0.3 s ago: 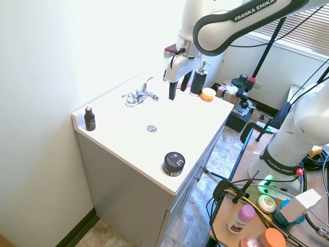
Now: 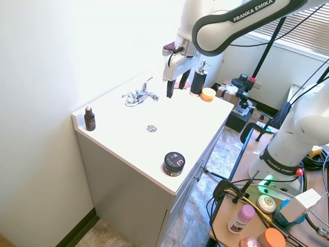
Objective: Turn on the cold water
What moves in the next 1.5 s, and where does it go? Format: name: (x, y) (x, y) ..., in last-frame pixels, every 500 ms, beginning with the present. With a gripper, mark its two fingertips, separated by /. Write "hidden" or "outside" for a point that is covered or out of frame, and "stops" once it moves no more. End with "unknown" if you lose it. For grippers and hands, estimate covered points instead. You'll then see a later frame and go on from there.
robot gripper: (169, 97)/(181, 89) (155, 82)/(169, 74) (151, 77)/(165, 69) (142, 72)/(156, 64)

